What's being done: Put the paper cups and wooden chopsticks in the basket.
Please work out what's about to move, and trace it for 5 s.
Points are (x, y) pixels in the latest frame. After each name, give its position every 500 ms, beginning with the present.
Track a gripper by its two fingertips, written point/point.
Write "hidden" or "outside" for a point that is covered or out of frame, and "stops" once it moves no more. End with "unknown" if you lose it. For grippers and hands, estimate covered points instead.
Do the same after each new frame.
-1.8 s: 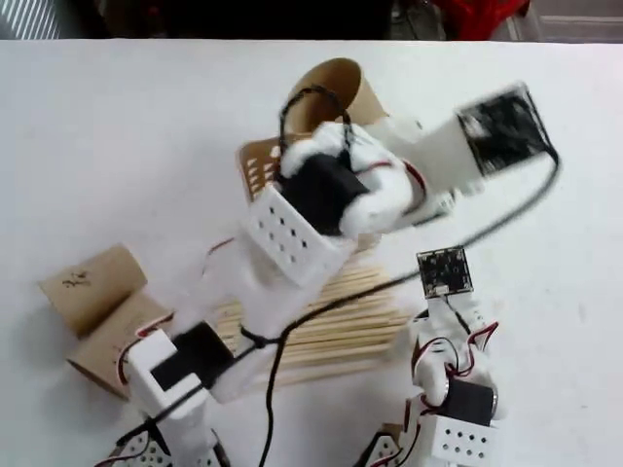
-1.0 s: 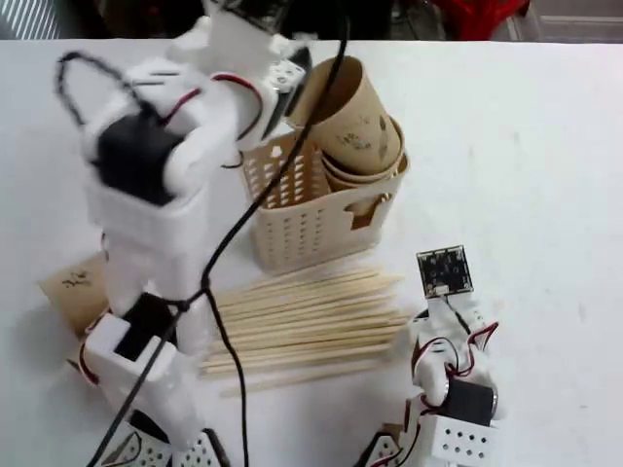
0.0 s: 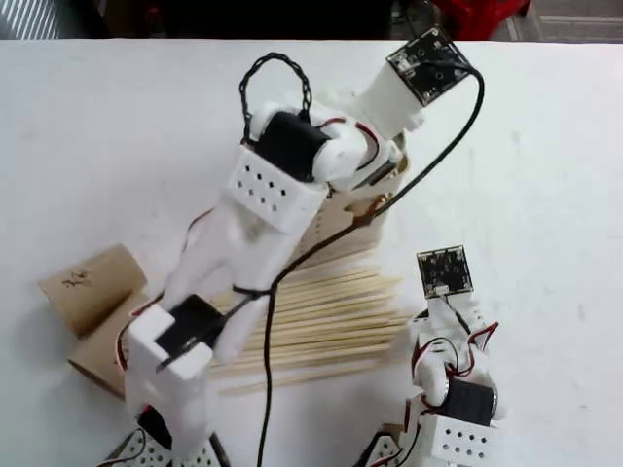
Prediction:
brown paper cup: (93, 289) (93, 289) (93, 289) (93, 289) (97, 285) (118, 268) (150, 253) (177, 245) (178, 231) (167, 211) (228, 176)
left gripper: (344, 151)/(360, 165) (211, 224)/(229, 231) (79, 297)/(98, 296) (19, 331)/(43, 330) (61, 307)/(95, 312) (84, 278)/(123, 284) (133, 247)/(176, 253) (176, 229)/(222, 247) (185, 226)/(222, 248) (181, 228)/(202, 244) (235, 200)/(254, 215)

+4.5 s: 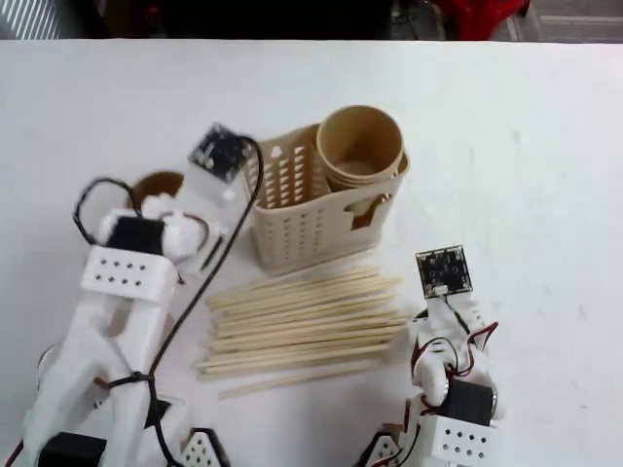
brown paper cup: (167, 211) (228, 176) (289, 142) (350, 107) (343, 116) (355, 134) (359, 140) (356, 136) (359, 141) stops
left gripper: (181, 228)/(202, 244) (235, 200)/(254, 215) (289, 173)/(305, 186) (344, 146)/(356, 157) (338, 150)/(350, 161) (341, 151)/(378, 191) (326, 144)/(346, 161) (329, 140)/(345, 153) (327, 136)/(343, 149) (329, 142)/(345, 156) (332, 134)/(348, 147)

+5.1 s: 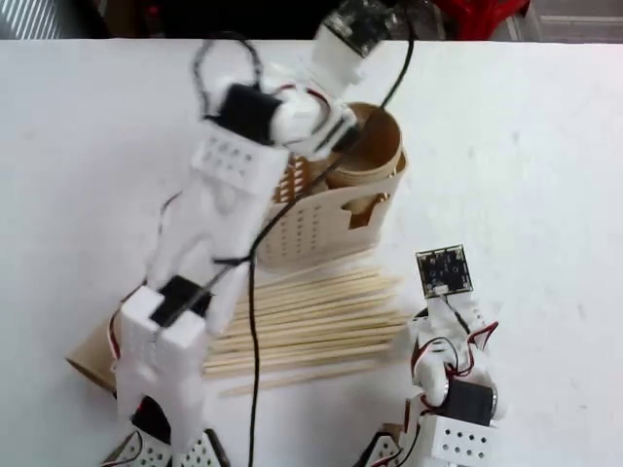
brown paper cup: (121, 345) (121, 345) (121, 345) (124, 341) (146, 325) (176, 278) (220, 184) (264, 91) (300, 90) (335, 112) (370, 134)
left gripper: (332, 131)/(349, 144) (229, 225)/(255, 241) (126, 318)/(161, 339) (72, 363)/(105, 387) (119, 324)/(140, 341) (160, 269)/(174, 280) (191, 189)/(207, 199) (222, 108)/(239, 117) (254, 106)/(271, 114) (287, 124)/(304, 131) (320, 141)/(336, 148)

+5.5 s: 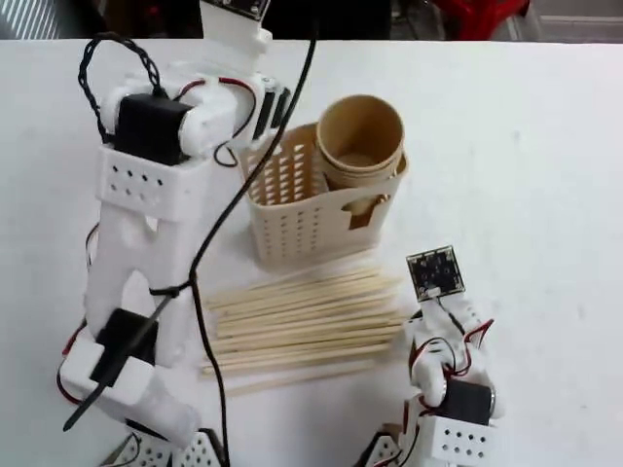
left gripper: (253, 122)/(278, 128) (310, 141)/(328, 150) (320, 142)/(338, 152) (331, 143)/(348, 154) (319, 133)/(337, 143) (159, 121)/(177, 122) (138, 204)/(156, 203) (138, 225)/(156, 223) (133, 225)/(150, 222) (128, 225)/(144, 221) (127, 225)/(143, 221)
right gripper: (414, 320)/(429, 315) (414, 320)/(429, 315) (414, 320)/(429, 315) (414, 320)/(429, 315) (414, 320)/(429, 315) (413, 321)/(457, 308) (407, 324)/(461, 291) (374, 326)/(415, 291) (336, 328)/(357, 297) (298, 330)/(300, 302) (294, 324)/(293, 307)

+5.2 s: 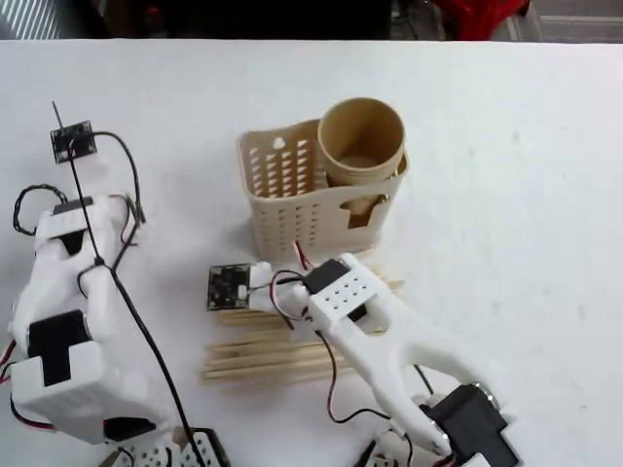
wooden chopsticks: (308, 313) (308, 308) (309, 293) (288, 238) (234, 127) (221, 86) (250, 115) (266, 169) stops
right gripper: (296, 321)/(296, 308) (294, 315)/(295, 304) (291, 300)/(293, 288) (275, 246)/(279, 234) (236, 140)/(245, 130) (217, 93)/(228, 84) (261, 110)/(291, 97) (299, 170)/(345, 148) (285, 266)/(307, 238) (297, 348)/(297, 327) (296, 345)/(296, 334)

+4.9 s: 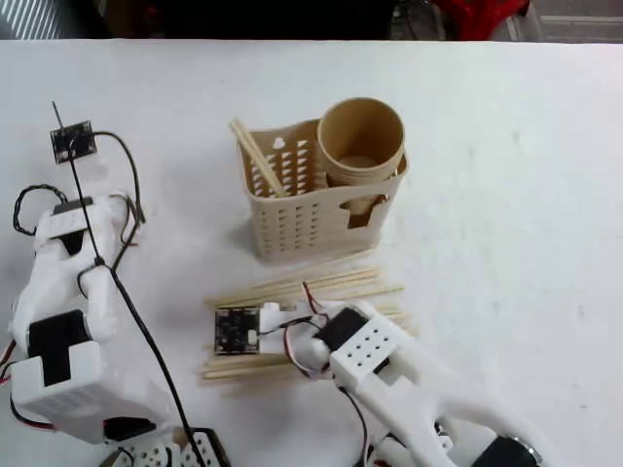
wooden chopsticks: (313, 339) (313, 339) (313, 339) (315, 335) (306, 305) (291, 259) (276, 213) hidden hidden hidden (279, 163)
right gripper: (296, 345)/(296, 334) (296, 344)/(296, 334) (296, 344)/(296, 334) (295, 341)/(295, 330) (291, 312)/(294, 301) (285, 267)/(291, 257) (279, 223)/(289, 213) (264, 180)/(280, 163) (248, 137)/(271, 114) (251, 178)/(270, 147) (275, 309)/(279, 272)

